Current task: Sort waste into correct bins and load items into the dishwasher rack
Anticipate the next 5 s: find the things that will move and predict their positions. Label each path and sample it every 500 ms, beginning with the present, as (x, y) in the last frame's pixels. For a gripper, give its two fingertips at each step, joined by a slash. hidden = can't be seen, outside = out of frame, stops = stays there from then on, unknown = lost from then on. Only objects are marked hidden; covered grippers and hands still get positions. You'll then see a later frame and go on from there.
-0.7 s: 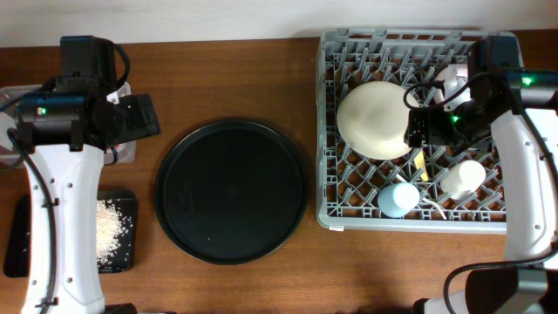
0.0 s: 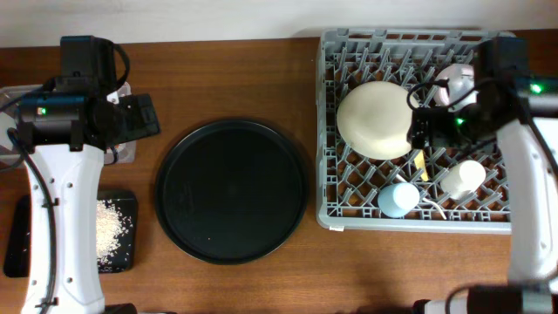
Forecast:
robot's left gripper: (93, 135)/(146, 120) (93, 135)/(146, 121) (93, 135)/(146, 120) (93, 135)/(146, 121) (93, 135)/(146, 120) (93, 135)/(146, 120) (93, 135)/(146, 120) (53, 156)/(117, 134) (76, 255)/(136, 234) (129, 199)/(170, 188) (142, 201)/(189, 200)
robot's right gripper: (408, 138)/(455, 142) (474, 250)/(550, 239) (434, 253)/(497, 242) (397, 182)/(449, 173) (394, 190)/(441, 188) stops

